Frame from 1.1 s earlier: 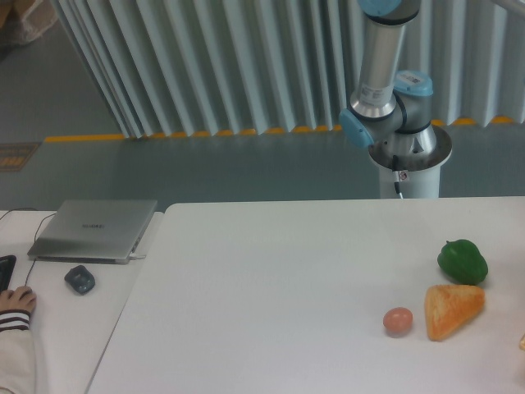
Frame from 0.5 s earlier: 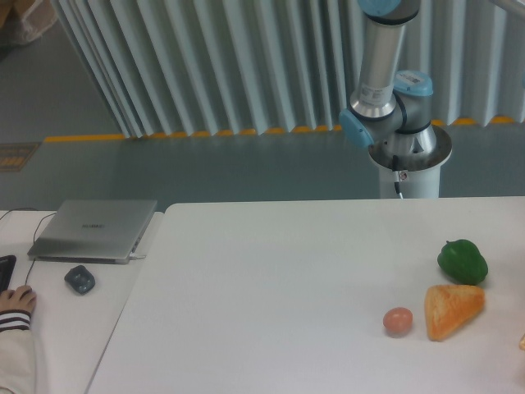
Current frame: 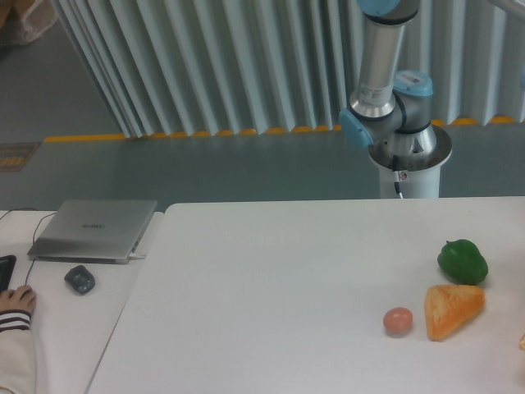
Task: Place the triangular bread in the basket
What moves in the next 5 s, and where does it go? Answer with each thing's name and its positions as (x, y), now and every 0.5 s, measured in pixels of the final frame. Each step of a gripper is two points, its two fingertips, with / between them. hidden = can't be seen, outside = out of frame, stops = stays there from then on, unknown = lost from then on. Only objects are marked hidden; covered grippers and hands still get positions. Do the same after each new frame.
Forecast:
triangular orange bread: (452, 310) (452, 310) (452, 310) (452, 310) (452, 310) (452, 310) (446, 317) (445, 315) (459, 297) (500, 264) hidden
gripper: outside outside outside/(519, 219) (519, 262)/(480, 234) (477, 286)/(435, 262) (467, 290)/(428, 268) (452, 314)/(415, 293) (441, 300)/(441, 300) (452, 289)/(452, 289) (496, 250)/(496, 250) outside

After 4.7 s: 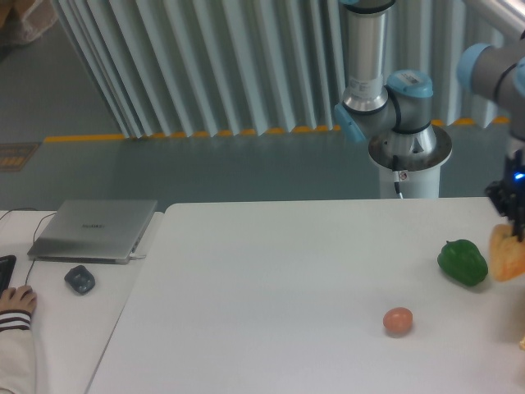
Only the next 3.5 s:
gripper: (519, 237)/(519, 237) outside outside outside outside outside outside outside

